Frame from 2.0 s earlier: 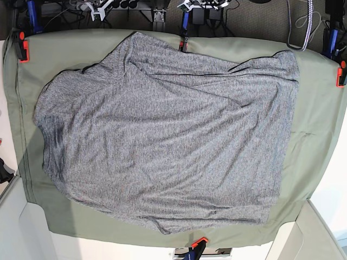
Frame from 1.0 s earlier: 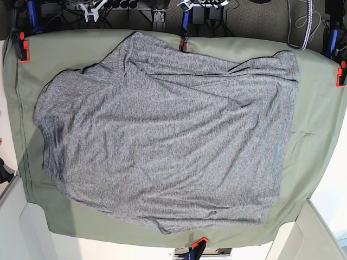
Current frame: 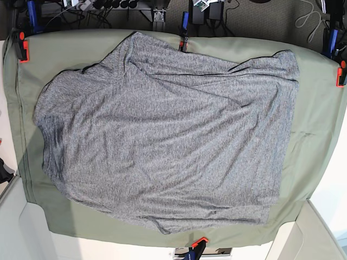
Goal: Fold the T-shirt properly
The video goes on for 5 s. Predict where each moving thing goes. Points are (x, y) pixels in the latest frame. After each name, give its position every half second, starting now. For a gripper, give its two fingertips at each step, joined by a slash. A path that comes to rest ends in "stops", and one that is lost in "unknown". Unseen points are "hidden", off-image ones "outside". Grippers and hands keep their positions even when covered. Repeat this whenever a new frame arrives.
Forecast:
robot's left gripper: outside (204, 5)/outside (241, 33)/(229, 27) (262, 49)/(244, 38) (291, 70)/(273, 63) (298, 72)/(282, 69) (302, 70)/(287, 67) (290, 73)/(275, 70) (283, 70)/(276, 67) (280, 70)/(279, 69) (289, 74)/(287, 74)
robot's right gripper: outside outside (42, 27)/(31, 26) (41, 50)/(31, 49) (80, 57)/(68, 57) (81, 66)/(69, 66) (79, 63)/(66, 63) (66, 65)/(54, 64) (64, 75)/(51, 74) (59, 79)/(46, 77) (57, 76)/(57, 76)

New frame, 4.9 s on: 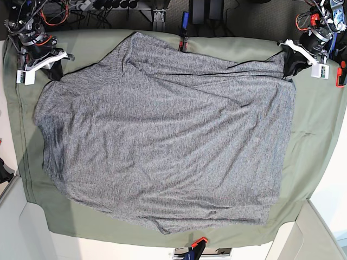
grey long-sleeved T-shirt: (169, 135) (170, 144) (171, 152) (169, 156) (169, 157) (169, 157) (169, 157) (169, 157) (169, 157) (170, 154) (172, 151)
robot's left gripper: (282, 72)/(281, 71) (307, 89)/(306, 88) (307, 117)/(306, 117) (287, 141)/(285, 141) (296, 142)/(284, 141) (318, 127)/(309, 129) (304, 110)/(294, 112) (292, 125)/(281, 128) (276, 124)/(275, 124) (284, 129)/(282, 129) (306, 120)/(305, 120)
robot's right gripper: (56, 76)/(56, 76) (48, 95)/(48, 95) (44, 118)/(44, 118) (43, 134)/(42, 134) (49, 138)/(40, 135) (28, 126)/(20, 121) (37, 112)/(29, 106) (45, 118)/(36, 113) (58, 121)/(49, 117) (52, 123)/(51, 123) (40, 116)/(39, 116)

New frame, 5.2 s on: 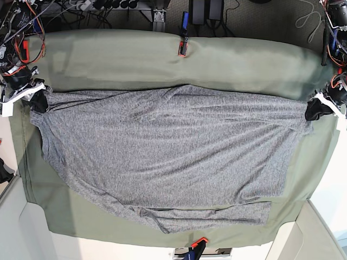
grey long-sleeved T-shirt: (173, 150) (174, 135) (175, 120) (176, 115) stops
robot's left gripper: (307, 118)/(306, 118) (323, 84)/(321, 84) (321, 84)/(319, 84) (321, 82)/(310, 82) (338, 114)/(326, 114) (314, 140)/(298, 137) (310, 164)/(297, 166) (295, 160)/(281, 162) (298, 159)/(283, 161) (282, 159)/(268, 159) (278, 158)/(277, 158)
robot's right gripper: (39, 111)/(38, 110) (40, 77)/(39, 77) (37, 69)/(36, 69) (37, 73)/(27, 71) (28, 117)/(18, 115) (50, 159)/(37, 155) (62, 150)/(49, 146) (63, 145)/(51, 141) (64, 146)/(52, 142) (68, 147)/(56, 143) (61, 149)/(61, 149)

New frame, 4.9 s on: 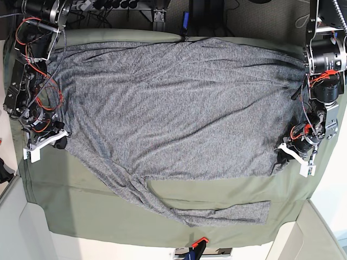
grey long-sleeved T-shirt: (176, 115) (175, 113) (174, 108) (172, 102) (171, 97) (170, 95) (170, 94) (170, 93) (170, 92) (172, 89) (174, 87)
robot's left gripper: (275, 157)/(274, 157) (287, 149)/(286, 148) (301, 146)/(299, 145) (309, 137)/(307, 136) (308, 116)/(307, 115) (309, 110)/(300, 106) (308, 121)/(298, 116) (306, 119)/(297, 115) (306, 120)/(297, 117) (304, 123)/(295, 119) (272, 133)/(262, 128)
robot's right gripper: (60, 148)/(59, 148) (62, 138)/(61, 138) (49, 126)/(48, 126) (37, 112)/(36, 112) (32, 96)/(31, 96) (38, 102)/(29, 100) (77, 176)/(64, 176) (130, 165)/(117, 167) (141, 164)/(140, 164) (154, 151)/(153, 152) (147, 103)/(146, 104)

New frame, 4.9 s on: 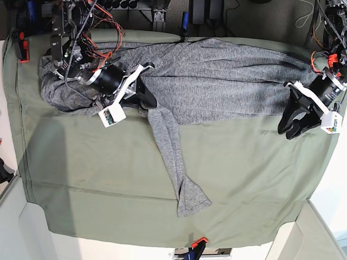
robot's left gripper: (286, 135)/(277, 130) (214, 149)/(201, 138) (215, 151)/(203, 141) (231, 140)/(218, 131) (257, 143)/(245, 138) (256, 140)/(244, 135) (257, 142)/(245, 137) (249, 148)/(237, 142) (212, 157)/(199, 149) (213, 163)/(199, 155) (221, 165)/(208, 157)
robot's right gripper: (148, 110)/(147, 110) (153, 95)/(139, 104) (135, 160)/(126, 163) (148, 166)/(148, 166) (147, 160)/(147, 160) (152, 149)/(152, 149) (190, 130)/(190, 130) (192, 142)/(191, 142) (143, 163)/(143, 163) (169, 158)/(150, 164) (180, 145)/(159, 161)

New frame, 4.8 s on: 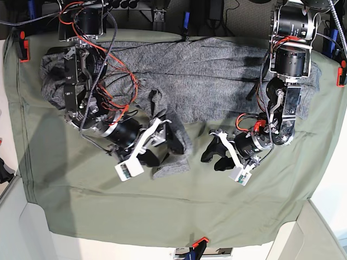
robot's left gripper: (215, 166)/(201, 158) (226, 162)/(213, 154) (225, 162)/(212, 155) (223, 155)/(211, 148) (196, 148)/(183, 140) (191, 128)/(179, 123) (193, 126)/(181, 121) (205, 146)/(190, 135) (198, 163)/(182, 153) (181, 150)/(167, 138) (186, 158)/(185, 157)
robot's right gripper: (179, 155)/(158, 164) (176, 151)/(155, 167) (197, 159)/(175, 171) (185, 155)/(163, 167) (172, 150)/(172, 151) (181, 153)/(179, 154) (186, 181)/(169, 190) (110, 190)/(94, 190) (95, 181)/(80, 181) (97, 167)/(82, 167) (97, 168)/(82, 167)

